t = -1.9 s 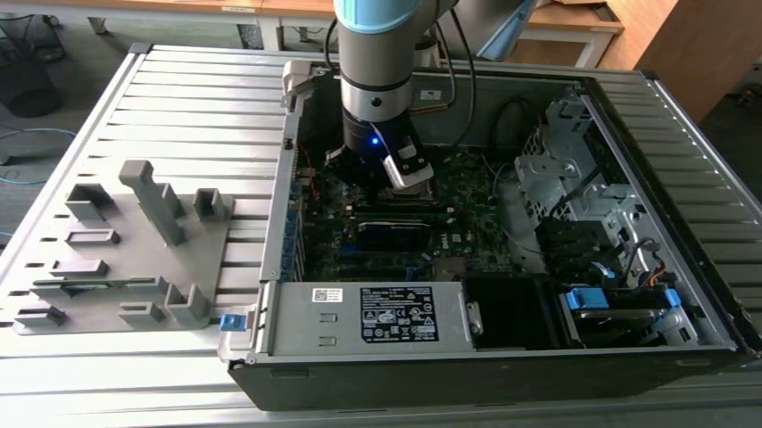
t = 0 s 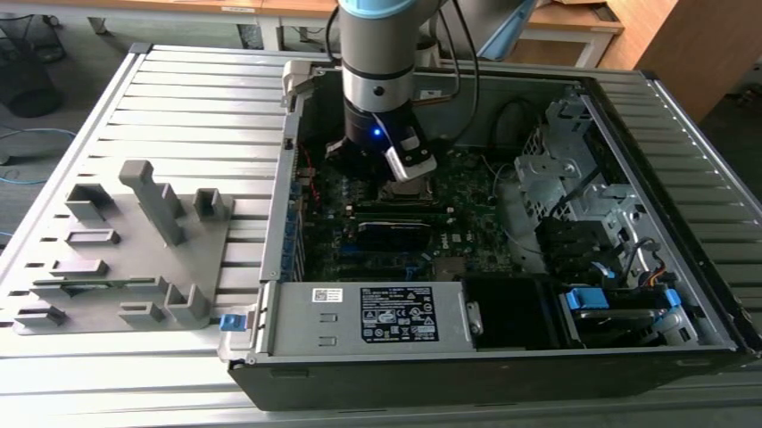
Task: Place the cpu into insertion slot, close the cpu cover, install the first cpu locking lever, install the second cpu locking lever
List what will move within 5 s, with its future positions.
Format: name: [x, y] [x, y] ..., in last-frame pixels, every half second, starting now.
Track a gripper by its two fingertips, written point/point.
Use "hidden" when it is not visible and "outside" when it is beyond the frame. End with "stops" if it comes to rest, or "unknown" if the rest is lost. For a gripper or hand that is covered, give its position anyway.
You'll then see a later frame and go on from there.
gripper: [377, 196]/[377, 196] [385, 196]/[385, 196] [398, 196]/[398, 196] [404, 195]/[404, 195] [403, 191]/[403, 191] [403, 188]/[403, 188] [403, 185]/[403, 185] [403, 181]/[403, 181] [405, 180]/[404, 180] [405, 176]/[405, 176] [406, 172]/[406, 172]

